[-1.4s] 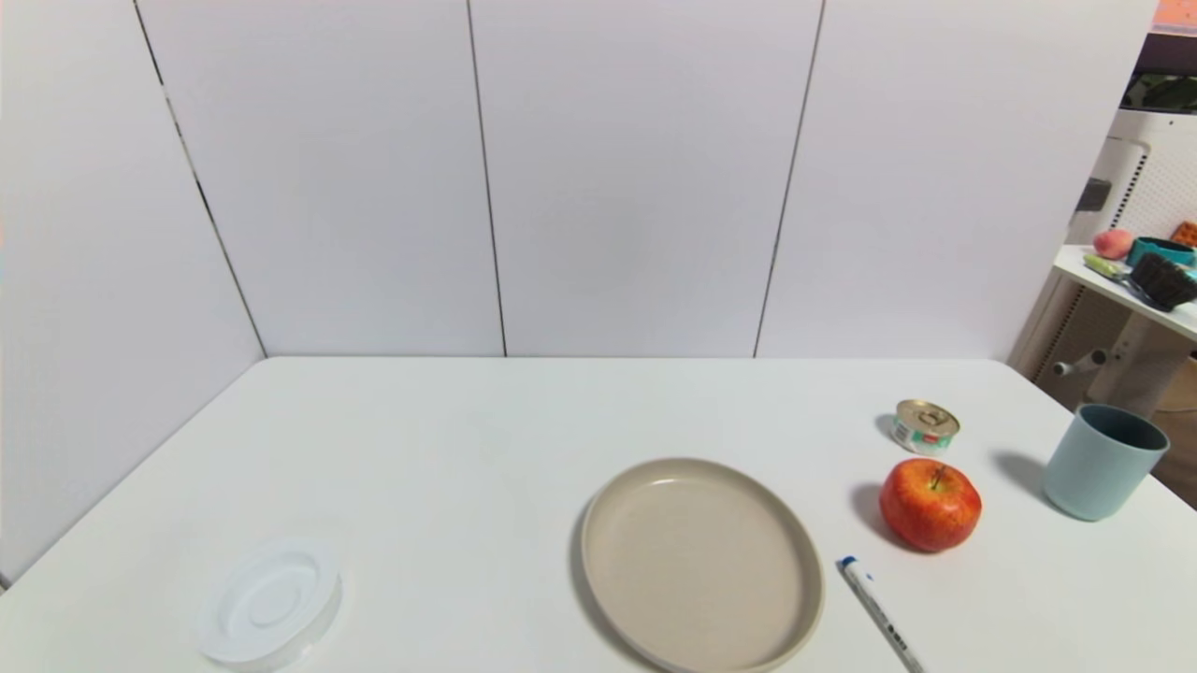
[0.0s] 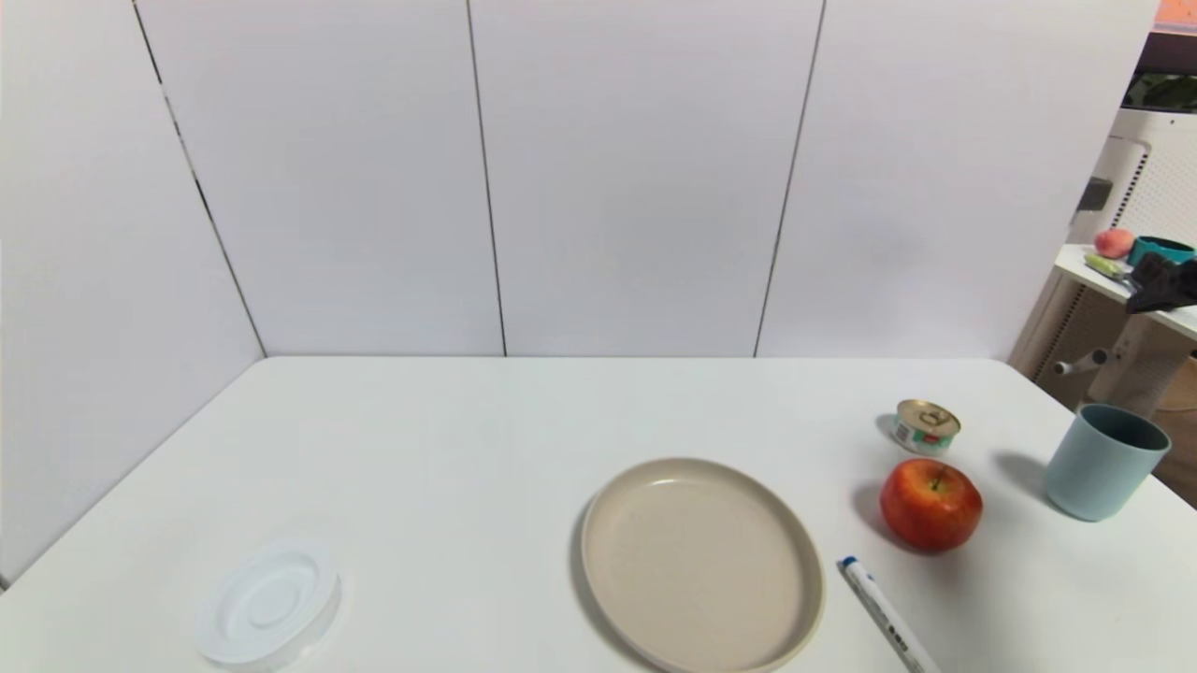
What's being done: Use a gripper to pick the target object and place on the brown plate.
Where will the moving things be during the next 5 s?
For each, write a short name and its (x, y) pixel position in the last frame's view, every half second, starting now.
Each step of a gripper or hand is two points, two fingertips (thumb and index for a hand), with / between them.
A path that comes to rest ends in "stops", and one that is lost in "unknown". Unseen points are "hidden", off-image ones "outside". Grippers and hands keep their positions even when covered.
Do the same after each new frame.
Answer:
light blue cup: (1102, 462) (1102, 462) (1102, 462) (1102, 462) (1102, 462) (1121, 445) (1092, 395) (969, 373) (842, 479) (801, 528) (772, 544)
pink peach: (1113, 243) (1113, 243) (1117, 236) (1127, 217) (1154, 200) hidden hidden hidden hidden hidden hidden
human hand: outside outside outside outside (1151, 216)/(1139, 185) (1172, 227)/(1156, 209) (1178, 239)/(1163, 230) outside outside outside outside
robot's right gripper: (1162, 306)/outside (1156, 371)/outside (1152, 407)/outside (1128, 435)/outside (1137, 466)/(1195, 486) (1172, 483)/(1178, 485) (1175, 411)/(1183, 413) (970, 355)/(977, 355) (858, 491)/(863, 489) (816, 530)/(821, 527) (773, 534)/(807, 519)

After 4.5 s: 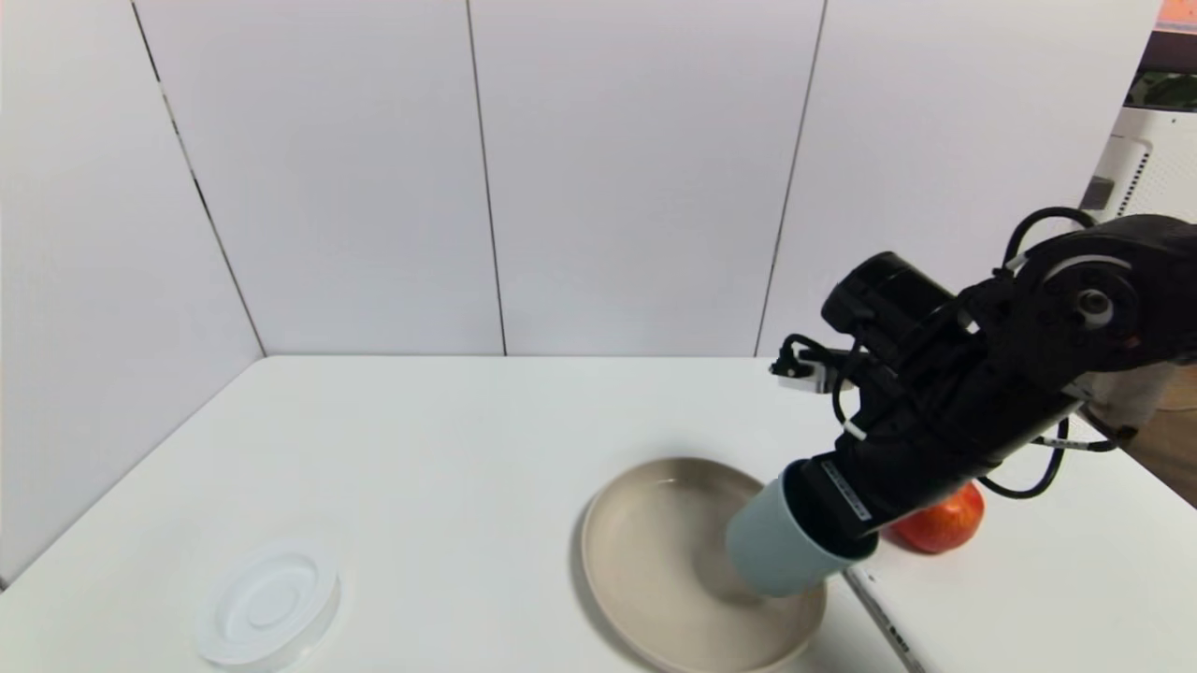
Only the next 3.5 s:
light blue cup: (799, 531) (771, 545) stops
robot's right gripper: (812, 528)/(816, 526) (771, 533)/(808, 516) (790, 490)/(849, 455) (980, 463)/(1056, 409) (1126, 636)/outside outside outside outside

